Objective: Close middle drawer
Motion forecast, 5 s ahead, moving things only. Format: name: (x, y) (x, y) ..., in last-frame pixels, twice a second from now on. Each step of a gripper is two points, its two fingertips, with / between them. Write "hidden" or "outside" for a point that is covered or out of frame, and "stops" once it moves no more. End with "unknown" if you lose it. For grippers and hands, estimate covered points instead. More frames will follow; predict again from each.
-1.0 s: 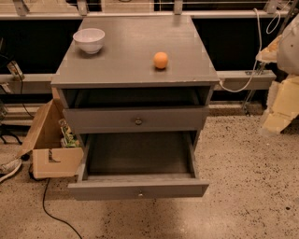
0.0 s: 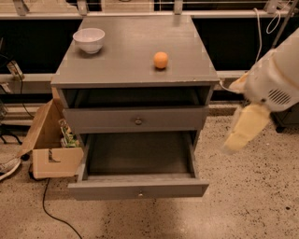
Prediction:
robot gripper: (225, 151)/(230, 87) (210, 164)/(215, 116) (196, 177)/(199, 144) (184, 188)/(188, 167) (180, 196)/(184, 178) (175, 203)/(181, 190) (180, 204)/(184, 194) (186, 200)/(187, 195) (184, 197)/(186, 193) (182, 195)/(184, 191) (182, 192)/(183, 189)

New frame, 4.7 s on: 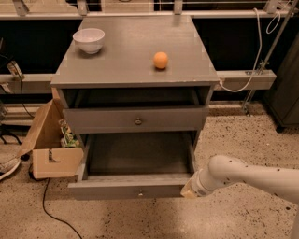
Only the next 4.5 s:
gray middle drawer: (139, 166) (139, 163) (139, 159) (139, 154) (139, 150) (139, 144) (139, 140) (139, 138) stops
robot gripper: (182, 194)/(184, 191) (182, 191)/(183, 188) (182, 185)/(182, 182) (180, 178)/(180, 175) (177, 171)/(177, 168) (174, 165)/(174, 162) (173, 159)/(173, 156) (175, 159)/(175, 156) (177, 158)/(177, 156) (178, 158)/(178, 155)

